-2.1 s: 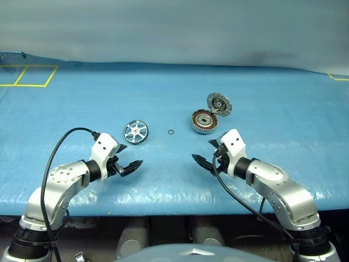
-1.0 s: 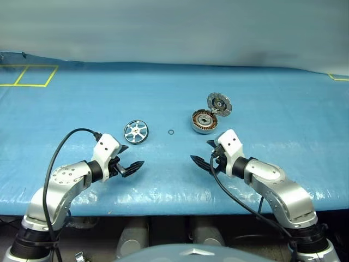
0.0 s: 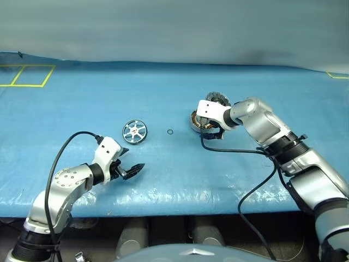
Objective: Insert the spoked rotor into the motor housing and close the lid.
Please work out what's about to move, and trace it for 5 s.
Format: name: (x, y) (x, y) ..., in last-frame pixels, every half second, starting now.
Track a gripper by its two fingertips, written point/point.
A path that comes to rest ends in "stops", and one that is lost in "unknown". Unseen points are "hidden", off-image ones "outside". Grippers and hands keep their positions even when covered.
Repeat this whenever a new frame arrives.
motor housing with hinged lid: (209, 112) (209, 112) (204, 121) (197, 131) (189, 142) (181, 146) (176, 149) stops
left gripper: (145, 164)/(129, 150) (145, 167)/(129, 152) (147, 168)/(131, 153) (148, 168)/(133, 154) (149, 169)/(134, 154) (150, 169)/(134, 154) (150, 169)/(135, 154) (151, 169)/(136, 153) (152, 168)/(137, 153) (152, 170)/(137, 155) (153, 172)/(137, 158)
right gripper: (200, 136)/(204, 116) (200, 138)/(203, 118) (196, 144)/(199, 127) (190, 151)/(193, 137) (182, 162)/(186, 149) (176, 172)/(179, 154) (171, 182)/(174, 159) (183, 173)/(185, 148) (194, 165)/(195, 138) (203, 141)/(205, 118) (197, 128)/(199, 107)

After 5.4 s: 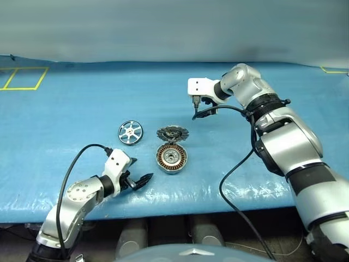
left gripper: (153, 174)/(137, 159) (154, 175)/(138, 161) (154, 178)/(137, 164) (149, 160)/(134, 143) (144, 142)/(131, 121) (146, 127)/(140, 104) (154, 134)/(155, 115) (165, 131)/(166, 113) (166, 133)/(168, 116) (168, 134)/(170, 118) (168, 135)/(170, 120)
right gripper: (193, 117)/(194, 98) (182, 125)/(184, 107) (178, 118)/(184, 100) (200, 110)/(215, 97) (221, 101)/(246, 94) (203, 130)/(227, 121) (203, 151)/(227, 141) (189, 162)/(211, 151) (196, 163)/(218, 153) (203, 164)/(225, 154) (208, 164)/(230, 154)

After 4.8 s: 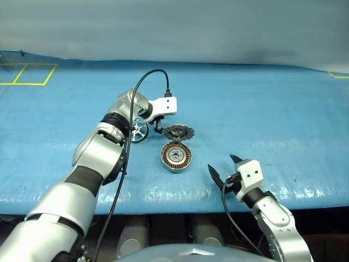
small dark ring: hidden hidden hidden hidden hidden hidden hidden hidden (136, 115) (149, 138) (167, 154)
left gripper: (168, 135)/(171, 120) (168, 135)/(169, 121) (169, 135)/(170, 121) (170, 134)/(173, 121) (170, 135)/(172, 124) (170, 136)/(172, 127) (162, 131)/(164, 124) (150, 125)/(150, 118) (137, 119)/(137, 111) (152, 142)/(151, 135) (169, 158)/(169, 150)
right gripper: (208, 164)/(230, 155) (208, 162)/(230, 152) (208, 160)/(229, 151) (207, 161)/(229, 151) (208, 161)/(230, 152) (208, 162)/(230, 153) (205, 160)/(226, 150) (201, 157)/(220, 146) (196, 154)/(214, 142) (196, 162)/(214, 147) (194, 169)/(211, 152)

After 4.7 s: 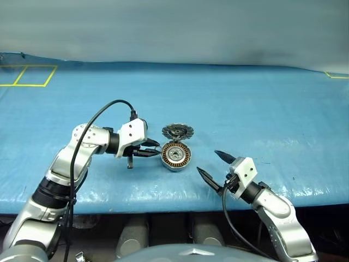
small dark ring: (158, 148) (172, 155) (176, 152) (175, 154) stops
left gripper: (161, 153)/(160, 145) (173, 159)/(174, 151) (177, 156)/(177, 148) (177, 158)/(177, 150) (178, 158)/(178, 149) (179, 159)/(179, 149) (182, 161)/(182, 145) (180, 153)/(181, 149) (178, 156)/(179, 153) (178, 159)/(179, 156) (178, 160)/(180, 158)
right gripper: (197, 167)/(214, 151) (192, 169)/(210, 153) stops

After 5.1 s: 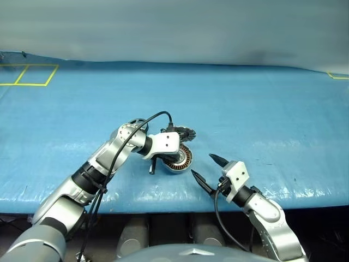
left gripper: (178, 160)/(180, 158) (176, 161)/(176, 158) (157, 153)/(157, 150) (133, 133)/(134, 127) (130, 128)/(131, 117) (133, 131)/(135, 116) (136, 129)/(138, 115) (133, 130)/(135, 116) (134, 132)/(139, 119) stops
right gripper: (191, 170)/(209, 154) (190, 171)/(208, 155) (189, 172)/(207, 156) (186, 170)/(203, 154) (187, 171)/(204, 155) (187, 171)/(203, 155) (187, 173)/(203, 157) (186, 173)/(202, 157) (185, 174)/(201, 158) (186, 176)/(202, 160) (187, 177)/(203, 161)

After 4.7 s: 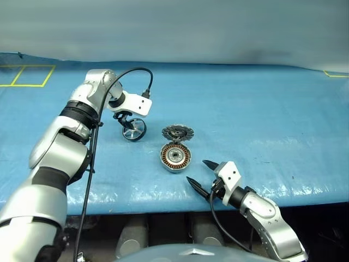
spoked rotor: (134, 130) (135, 129) (135, 129) (135, 129) (138, 125) (141, 121) (138, 129) (135, 147) (135, 150) stops
left gripper: (134, 129)/(140, 116) (132, 130)/(140, 117) (130, 130)/(140, 118) (128, 136)/(139, 123) (131, 129)/(139, 121) (135, 123)/(139, 118) (132, 130)/(135, 125) (130, 143)/(135, 138) (134, 144)/(141, 134) (136, 145)/(143, 130) (132, 149)/(136, 132)
right gripper: (187, 176)/(202, 160) (187, 177)/(203, 161) (188, 177)/(204, 162) (187, 177)/(203, 162) (187, 177)/(204, 162) (188, 176)/(204, 162) (186, 174)/(203, 160) (183, 174)/(199, 159) (183, 174)/(199, 159) (182, 174)/(199, 159) (180, 173)/(197, 159)

